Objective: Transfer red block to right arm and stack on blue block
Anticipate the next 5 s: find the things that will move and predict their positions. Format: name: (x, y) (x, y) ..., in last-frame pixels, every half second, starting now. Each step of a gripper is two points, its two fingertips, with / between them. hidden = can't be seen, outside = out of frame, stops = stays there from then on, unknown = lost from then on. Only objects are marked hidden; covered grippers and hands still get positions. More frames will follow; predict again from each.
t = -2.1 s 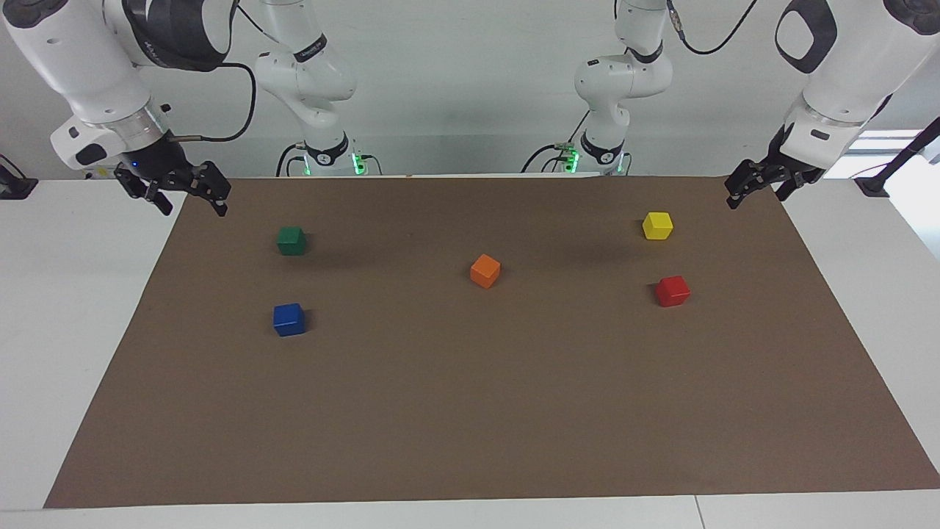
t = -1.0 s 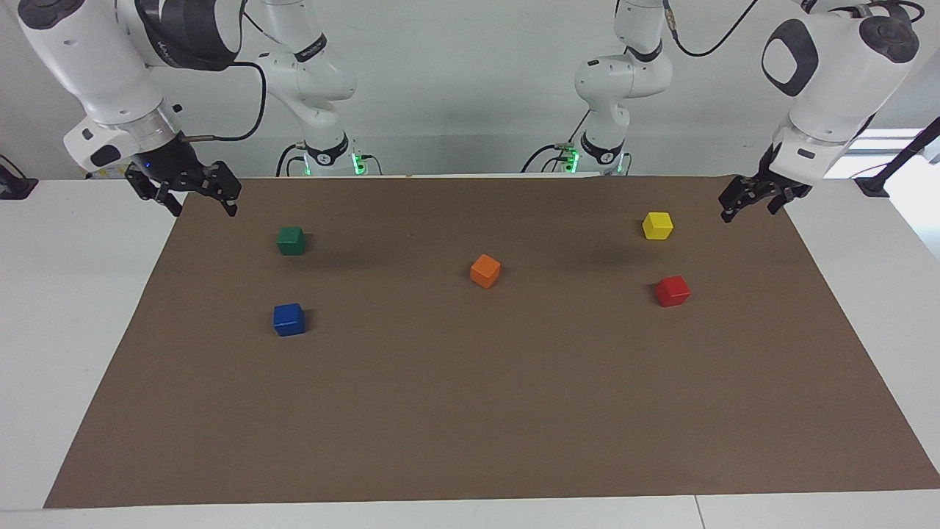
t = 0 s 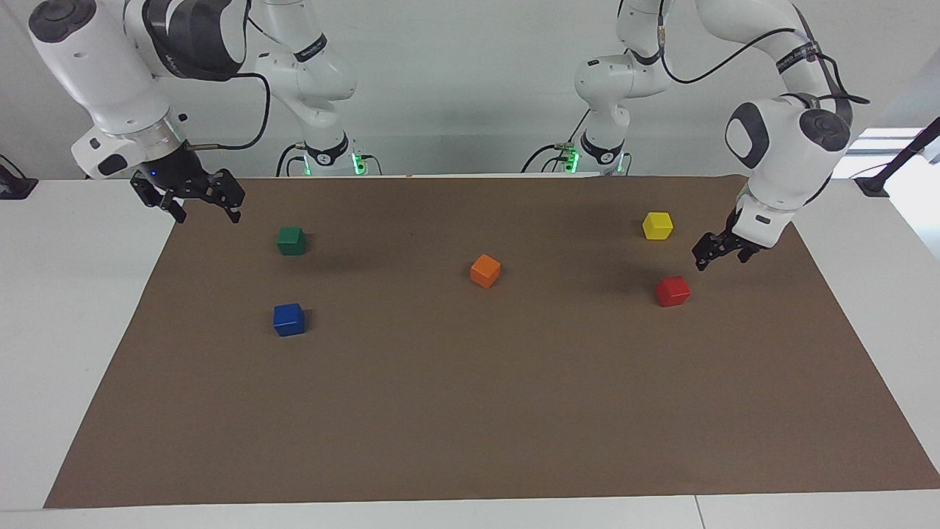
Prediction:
red block: (673, 291) (673, 291) (673, 291) (672, 291) (667, 294) (639, 279) (547, 243) (484, 243) (459, 248) (445, 246) (442, 246)
robot's left gripper: (701, 268)/(740, 260) (678, 291)/(714, 282) (666, 295)/(701, 287) (653, 298)/(686, 289) (653, 299)/(672, 293) (633, 287)/(642, 274) (546, 256)/(548, 238) (483, 256)/(476, 235) (470, 269)/(461, 246) (441, 256)/(434, 235) (441, 257)/(435, 237)
robot's right gripper: (184, 219)/(235, 219) (194, 237)/(242, 237) (251, 276)/(286, 260) (320, 267)/(329, 239) (368, 266)/(355, 243) (412, 264)/(390, 242) (418, 262)/(396, 240) (440, 262)/(421, 240) (441, 261)/(422, 239) (459, 262)/(441, 239) (461, 264)/(443, 241)

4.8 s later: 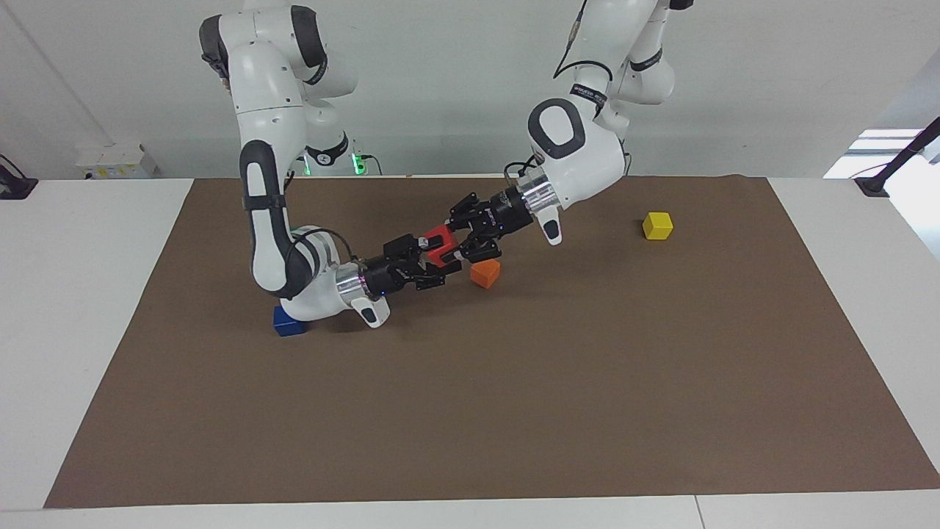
red block: (441, 245) (443, 247) (445, 248) (445, 249) (446, 252) (447, 254) (447, 257) (444, 258) (425, 255) (371, 259) (294, 276)
robot's left gripper: (442, 259)/(435, 238) (445, 261)/(439, 240) (446, 262)/(441, 241) (446, 262)/(441, 241) (456, 267)/(445, 232) (462, 269)/(451, 233) (498, 278)/(489, 243) (534, 283)/(531, 252) (578, 281)/(583, 255) (643, 264)/(665, 245) (679, 235)/(714, 223)
robot's right gripper: (461, 264)/(443, 241) (461, 261)/(448, 243) (460, 259)/(450, 245) (460, 258)/(450, 244) (460, 265)/(450, 251) (461, 266)/(452, 253) (461, 266)/(452, 253) (458, 270)/(450, 258) (437, 268)/(439, 257) (371, 274)/(385, 265) (282, 289)/(306, 283)

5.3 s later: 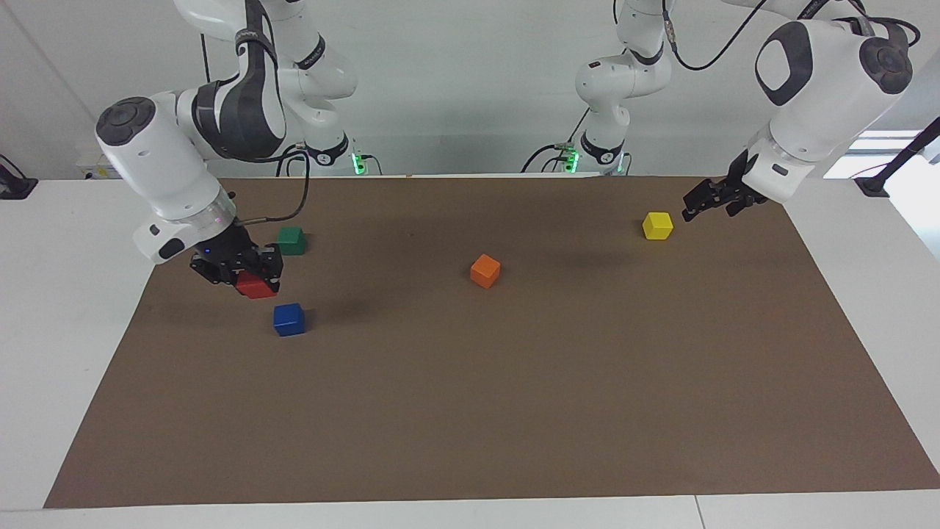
red block: (257, 281) (259, 300) (270, 314) (277, 310) stops
robot's left gripper: (688, 217)/(728, 212) (722, 205)/(761, 197) (716, 208)/(757, 201) stops
robot's right gripper: (247, 291)/(275, 288) (244, 311)/(273, 311) (258, 329)/(285, 328) (266, 316)/(292, 315) stops

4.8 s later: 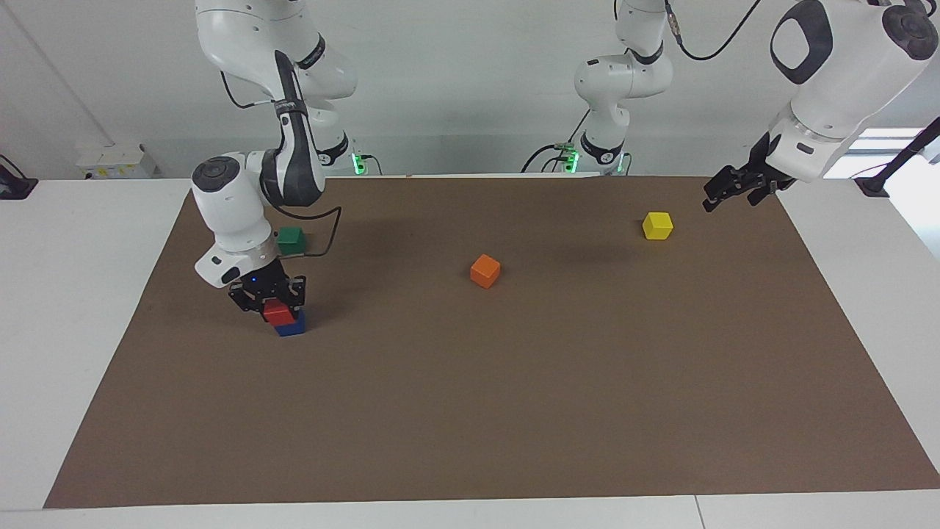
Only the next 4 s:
robot's right gripper: (268, 319)/(294, 317) (268, 319)/(294, 317) (267, 318)/(297, 315) (260, 317)/(303, 312) (257, 314)/(300, 310) (240, 302)/(287, 298) (228, 267)/(277, 263) (213, 219)/(265, 215) (199, 207)/(252, 204)

